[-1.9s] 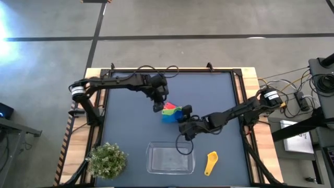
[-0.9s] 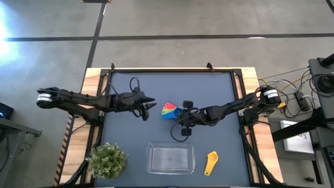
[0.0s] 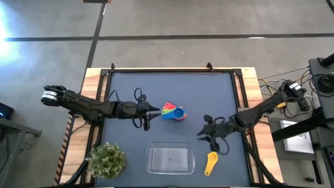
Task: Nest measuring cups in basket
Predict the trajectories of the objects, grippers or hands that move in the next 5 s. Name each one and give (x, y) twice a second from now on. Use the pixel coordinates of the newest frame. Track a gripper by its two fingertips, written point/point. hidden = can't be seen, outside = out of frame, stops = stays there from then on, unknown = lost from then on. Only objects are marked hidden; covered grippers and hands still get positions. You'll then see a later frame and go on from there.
yellow measuring cup: (211, 162) (211, 162) (212, 162) (202, 136) (195, 114) (177, 111) (177, 114) stops
robot's right gripper: (198, 139)/(197, 136) (211, 154)/(210, 151) (213, 155)/(212, 154) (208, 132)/(209, 132) (203, 112)/(203, 112) (187, 109)/(187, 109) (179, 110)/(180, 109) (181, 108)/(182, 107) (181, 114)/(182, 108) (179, 125)/(178, 119) (173, 124)/(172, 118)

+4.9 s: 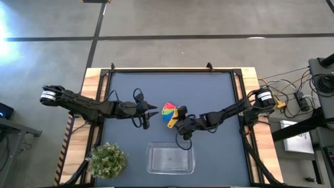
yellow measuring cup: (175, 117) (173, 111) (175, 111) (176, 111) (176, 110) (178, 109) (180, 109) (180, 109) (180, 108) stops
blue measuring cup: (174, 114) (174, 112) (175, 112) (176, 112) (176, 112) hidden (180, 110) hidden hidden hidden hidden
green measuring cup: (174, 112) (174, 112) (175, 112) (176, 112) (176, 111) (178, 111) (180, 110) (180, 110) stops
teal measuring cup: (174, 114) (174, 114) (174, 114) (175, 113) (176, 112) (178, 112) (180, 111) (180, 111) (180, 110) stops
robot's left gripper: (158, 108)/(159, 112) (158, 108)/(159, 112) (161, 113)/(162, 117) (170, 109)/(170, 118) (172, 104)/(170, 115) (175, 104)/(173, 115) (177, 105)/(177, 116) (178, 104)/(178, 116) (177, 101)/(176, 112) (179, 100)/(176, 110) (176, 103)/(174, 110)
robot's right gripper: (174, 125)/(173, 119) (171, 114)/(171, 108) (177, 115)/(179, 108) (191, 115)/(194, 108) (195, 115)/(197, 108) stops

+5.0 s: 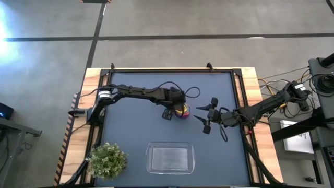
yellow measuring cup: (178, 107) (179, 108) (180, 109) (181, 109) (181, 109) (182, 109) (182, 109) (184, 108) (185, 108) stops
green measuring cup: (178, 108) (179, 109) (180, 109) (181, 110) (181, 110) (182, 110) (182, 110) (184, 110) stops
teal measuring cup: (178, 108) (179, 109) (180, 110) (181, 110) (181, 110) (182, 110) (182, 111) (184, 111) stops
red measuring cup: (179, 109) (180, 110) (181, 111) (181, 111) (182, 111) (182, 112) (182, 112) (183, 112) stops
purple measuring cup: (180, 111) (180, 111) (181, 112) (182, 112) (182, 112) (182, 113) (182, 113) (183, 113) stops

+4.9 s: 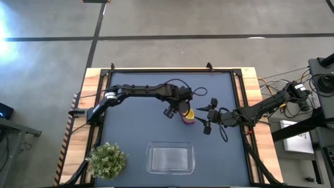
yellow measuring cup: (186, 110) (186, 111) hidden hidden hidden hidden hidden hidden (191, 105) stops
green measuring cup: (186, 111) (186, 112) (188, 110) (190, 107) (191, 106) stops
teal measuring cup: (185, 112) (185, 113) (187, 111) (188, 109) (188, 108) hidden hidden hidden (159, 100) (159, 104) (162, 106)
red measuring cup: (185, 113) (185, 114) (186, 113) (188, 112) (188, 112) (187, 112) (186, 109) (177, 106) (163, 104) (161, 106) (162, 108)
purple measuring cup: (185, 115) (185, 115) (186, 115) (187, 115) (187, 115) (186, 114) (184, 110) (175, 107) (162, 106) (161, 108) (162, 109)
robot's left gripper: (182, 105)/(179, 109) (185, 107)/(179, 113) (186, 109)/(179, 115) (187, 105)/(181, 114) (185, 106)/(181, 115) (183, 108)/(183, 109) (180, 100)/(180, 100) (172, 95)/(172, 95) (153, 96)/(154, 97) (154, 98)/(155, 103) (151, 103)/(153, 110)

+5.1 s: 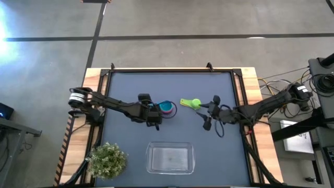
yellow measuring cup: (190, 105) hidden hidden hidden hidden hidden hidden hidden hidden hidden (184, 106)
robot's left gripper: (152, 103)/(154, 110) (159, 100)/(162, 107) (158, 101)/(162, 108) (158, 101)/(162, 108) (158, 101)/(162, 108) (158, 101)/(162, 108) (158, 101)/(162, 108) (158, 101)/(161, 108) (158, 101)/(162, 108) (158, 101)/(162, 108) (163, 103)/(166, 110)
robot's right gripper: (196, 112)/(199, 106) (189, 107)/(191, 101) (182, 106)/(183, 101) (181, 104)/(182, 98) (183, 105)/(184, 100) (183, 107)/(184, 101) (185, 111)/(184, 101) (187, 113)/(184, 103) (186, 112)/(184, 107) (184, 107)/(184, 107) (181, 105)/(181, 105)

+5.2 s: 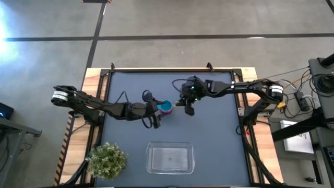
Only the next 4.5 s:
yellow measuring cup: (184, 106) (179, 105) (176, 106) (175, 106) (172, 105) (164, 102) stops
blue measuring cup: hidden hidden hidden (176, 103) (173, 102) (164, 100) stops
green measuring cup: (185, 102) (181, 102) (178, 102) (177, 102) (174, 101) (164, 98) stops
robot's left gripper: (166, 103)/(169, 112) (169, 102)/(171, 110) (173, 100)/(176, 108) (177, 103)/(178, 105) (177, 105)/(177, 106) (165, 98)/(166, 99) stops
robot's right gripper: (177, 105)/(177, 105) (172, 104)/(172, 104) (169, 103)/(169, 103) (169, 104)/(169, 104) (172, 104)/(170, 100) (182, 104)/(181, 97) (172, 103)/(172, 97) (168, 102)/(169, 97) (169, 100)/(169, 100) (170, 100)/(170, 99)

